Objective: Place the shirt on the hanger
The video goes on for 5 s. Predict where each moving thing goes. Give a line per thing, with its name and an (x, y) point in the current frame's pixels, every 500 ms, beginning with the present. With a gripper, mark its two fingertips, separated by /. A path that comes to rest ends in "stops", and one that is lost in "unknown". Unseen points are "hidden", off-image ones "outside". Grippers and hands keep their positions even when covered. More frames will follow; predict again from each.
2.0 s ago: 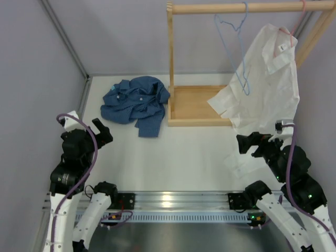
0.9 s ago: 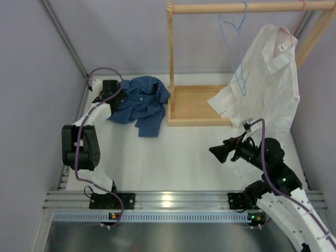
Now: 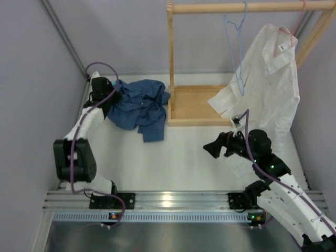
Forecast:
blue checked shirt: (140, 107) (156, 146) (156, 157) (156, 156) (169, 150) (175, 150) (174, 148) (168, 137) (159, 122) (161, 142) (161, 143)
robot's left gripper: (121, 96)/(122, 96) (163, 139)/(163, 139) (164, 157)/(164, 157) (159, 150)/(164, 152) (140, 138)/(155, 143) (152, 170)/(165, 175) (156, 170)/(156, 170) (135, 120)/(135, 120) (119, 93)/(119, 93) (129, 124)/(134, 123) (161, 130)/(179, 133)
robot's right gripper: (204, 146)/(217, 141) (205, 139)/(218, 131) (189, 167)/(197, 159) (180, 157)/(181, 157) (209, 117)/(209, 117) (221, 115)/(221, 115) (214, 117)/(215, 117) (207, 129)/(208, 129) (214, 117)/(214, 116) (200, 140)/(201, 140) (198, 130)/(198, 130)

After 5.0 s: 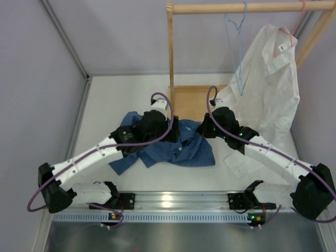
blue checked shirt: (161, 143) (161, 142) (161, 142) (161, 142) (159, 142) (154, 139) (151, 134) (162, 143) (168, 161) stops
robot's left gripper: (160, 129)/(178, 132) (167, 136)/(182, 137) (172, 136)/(177, 136) (165, 125)/(165, 125) (154, 119)/(154, 119) (135, 118)/(135, 118) (119, 106)/(119, 106) (137, 94)/(137, 94) (175, 134)/(175, 134) (175, 137)/(175, 137) (170, 135)/(170, 135)
robot's right gripper: (198, 130)/(198, 130) (196, 130)/(197, 130) (194, 130)/(195, 130) (191, 135)/(194, 134) (185, 146)/(192, 142) (190, 153)/(201, 143) (186, 140)/(187, 139) (196, 130)/(197, 130) (196, 145)/(206, 139) (184, 136)/(193, 129) (185, 128)/(185, 128)

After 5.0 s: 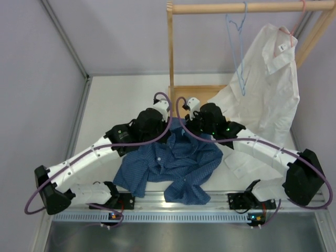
robot's left gripper: (170, 134)/(170, 134) (174, 128)/(191, 139) (183, 133)/(199, 137) (188, 133)/(201, 132) (185, 127)/(192, 126) (186, 125)/(186, 125) (166, 130)/(166, 130) (160, 135)/(160, 135) (160, 137)/(160, 137) (153, 141)/(153, 141) (153, 150)/(153, 150)
robot's right gripper: (186, 127)/(186, 127) (200, 114)/(201, 114) (199, 118)/(199, 118) (198, 121)/(198, 121) (198, 123)/(198, 123) (198, 124)/(199, 124) (192, 122)/(192, 122) (193, 120)/(201, 114) (200, 111)/(214, 103) (227, 69)/(246, 66) (235, 67)/(241, 66)

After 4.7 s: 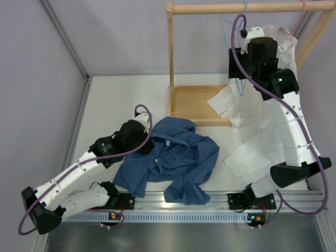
light blue wire hanger: (234, 47) (235, 47) (237, 47) (238, 46) (241, 43) (241, 40) (229, 64) (212, 100) (199, 126) (198, 130) (200, 136)
robot's left gripper: (153, 146)/(153, 146) (154, 151)/(154, 151) (154, 152)/(154, 152) (154, 152)/(154, 152) (154, 152)/(154, 152) (153, 153)/(153, 153) (151, 145)/(151, 145) (151, 121)/(151, 121) (155, 121)/(155, 121) (158, 124)/(158, 124) (154, 128)/(154, 128)
robot's right gripper: (230, 68)/(245, 66) (236, 67)/(240, 67) (239, 69)/(241, 69) (241, 73)/(241, 73) (242, 70)/(242, 70) (243, 61)/(244, 61) (239, 86)/(239, 85) (220, 139)/(221, 139) (216, 146)/(216, 146) (207, 144)/(207, 143) (204, 138)/(204, 138)

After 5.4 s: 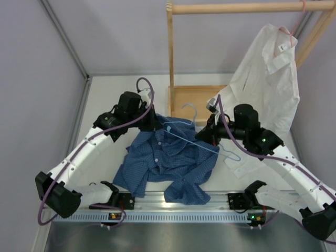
light blue wire hanger: (194, 134) (189, 135) (185, 139) (181, 144) (183, 134) (183, 139) (187, 139) (191, 142) (193, 147) (194, 148) (193, 151)
robot's left gripper: (162, 127)/(162, 127) (181, 136)/(181, 136) (161, 126)/(161, 126) (172, 139)/(172, 139) (163, 127)/(163, 127) (181, 141)/(186, 148) (124, 109)/(146, 121) (172, 121)/(180, 145) (185, 122)/(186, 142) (191, 139)/(189, 148) (193, 143)/(193, 145)
robot's right gripper: (195, 137)/(195, 136) (190, 136)/(190, 136) (189, 143)/(189, 143) (178, 145)/(178, 144) (182, 131)/(182, 131) (179, 131)/(179, 131) (186, 132)/(186, 131) (190, 136)/(190, 135) (192, 143)/(192, 143) (192, 145)/(192, 145) (190, 148)/(190, 147)

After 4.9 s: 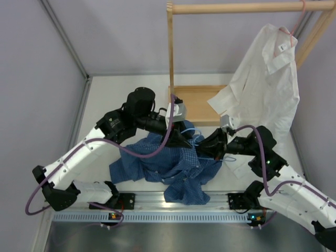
light blue wire hanger: (193, 150) (192, 154) (182, 135) (175, 132) (170, 131) (171, 131) (171, 130) (170, 131) (168, 131) stops
robot's left gripper: (193, 141)/(192, 147) (192, 143)/(192, 144) (179, 129)/(179, 129) (167, 121)/(168, 122) (164, 122)/(164, 122) (165, 122)/(165, 122) (165, 121)/(165, 121) (164, 123)/(164, 123) (163, 124)/(163, 124) (163, 124)/(163, 124) (159, 127)/(159, 127)
robot's right gripper: (190, 148)/(190, 147) (190, 150)/(190, 145) (204, 140)/(218, 127) (201, 145)/(210, 144) (188, 152)/(192, 153) (189, 154)/(190, 154) (185, 157)/(187, 158) (185, 156)/(186, 157) (182, 155)/(184, 156) (184, 152)/(185, 152) (198, 135)/(198, 135)

